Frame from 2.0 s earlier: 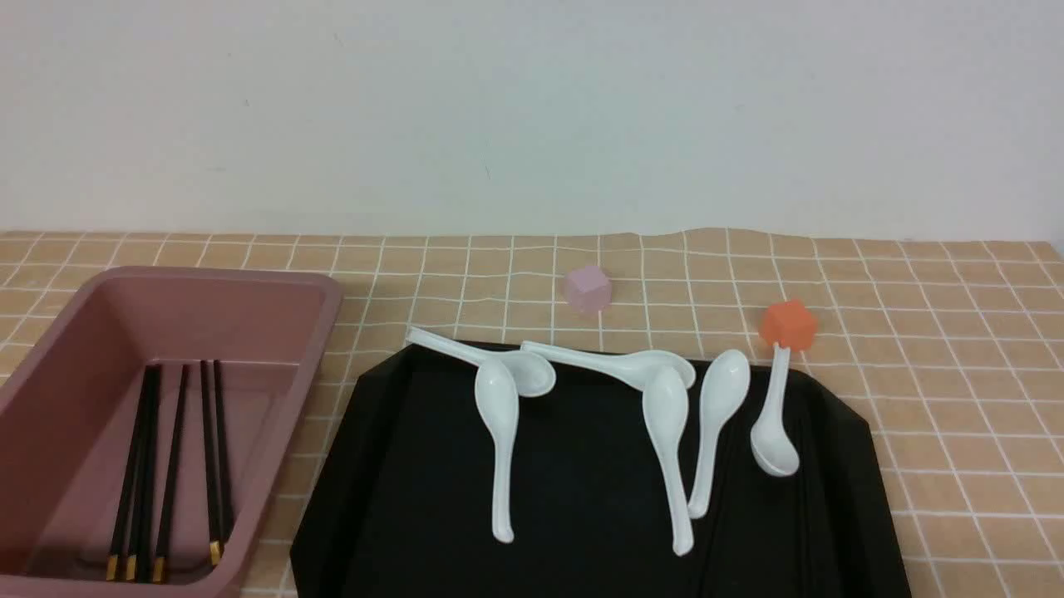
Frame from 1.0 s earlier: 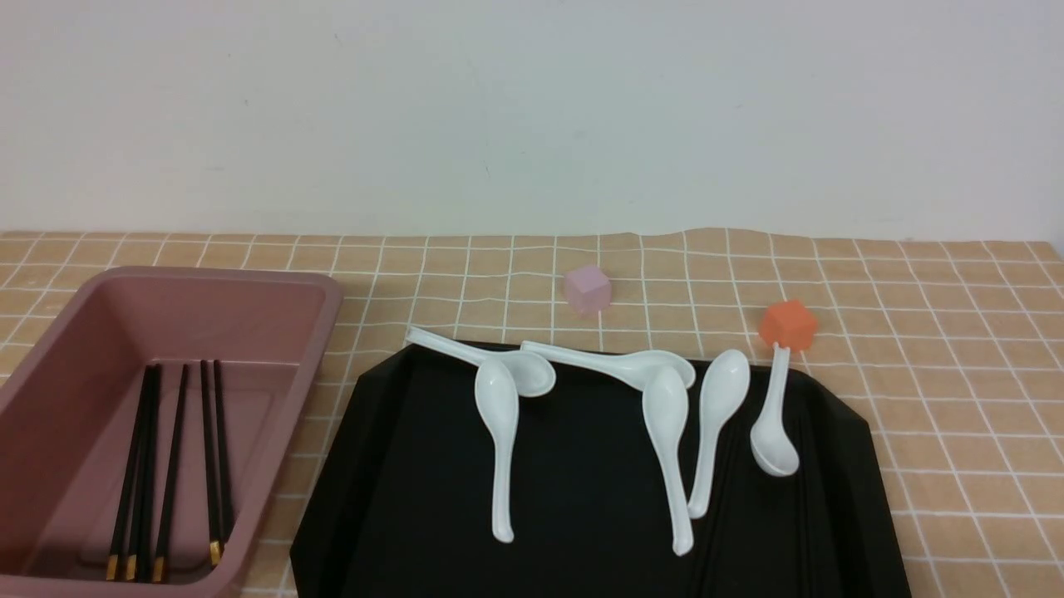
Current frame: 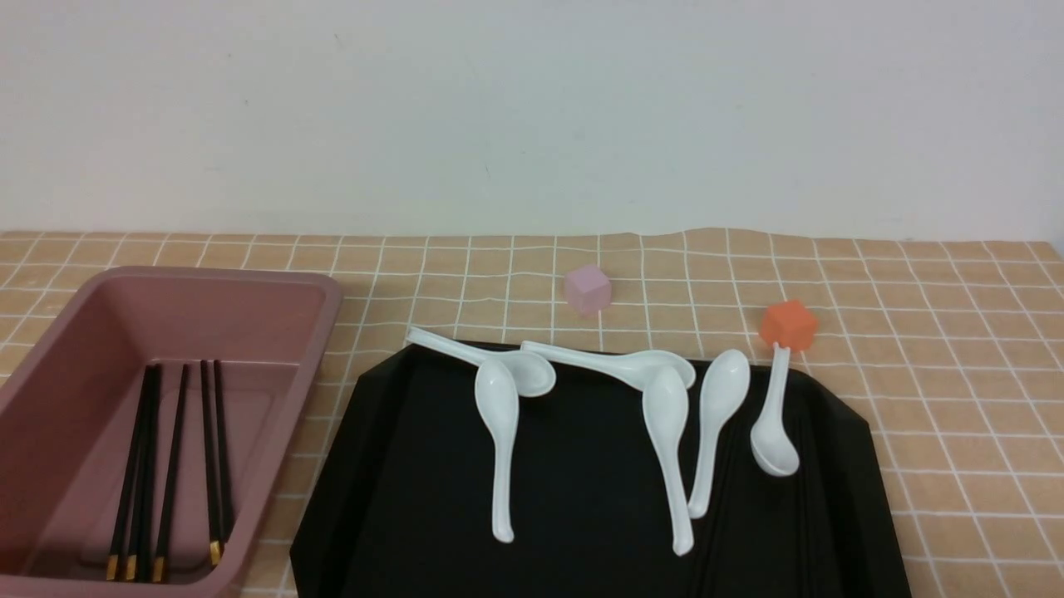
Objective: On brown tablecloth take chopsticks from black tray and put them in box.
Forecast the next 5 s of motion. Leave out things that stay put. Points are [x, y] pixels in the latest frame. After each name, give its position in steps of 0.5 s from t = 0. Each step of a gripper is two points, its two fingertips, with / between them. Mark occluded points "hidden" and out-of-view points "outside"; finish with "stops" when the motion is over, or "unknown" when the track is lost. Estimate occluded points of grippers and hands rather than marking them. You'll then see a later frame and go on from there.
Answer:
black chopstick with gold tip: [716, 505] [716, 505] [716, 505] [716, 505] hidden hidden hidden hidden hidden hidden [414, 268]
white plastic spoon: [668, 445] [668, 445] [668, 445] [668, 445] [668, 445] [665, 444] [665, 444] [665, 444] [640, 447] [652, 460] [652, 460]
white plastic spoon: [716, 420] [716, 420] [716, 420] [716, 420] [716, 420] [707, 417] [707, 417] [707, 417] [678, 417] [688, 424] [690, 430]
robot's right gripper: outside outside [877, 558]/[880, 558] [700, 596]/outside outside outside [652, 572]/[722, 591] [648, 595]/outside outside outside [356, 374]/[381, 375]

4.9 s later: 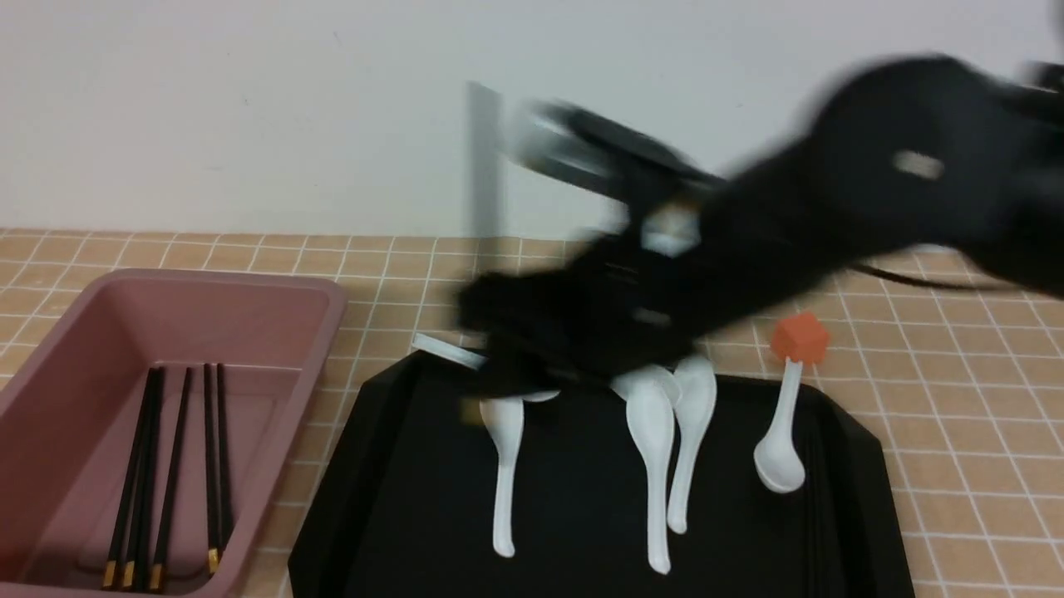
black chopstick with gold tip: [482, 254] [143, 326] [187, 453] [196, 478] stops
robot's right gripper: [481, 389]/[505, 392] [161, 455]/[188, 449] [186, 473]/[218, 461] [563, 341]/[563, 340] [961, 519]/[963, 516] outside outside outside outside stops

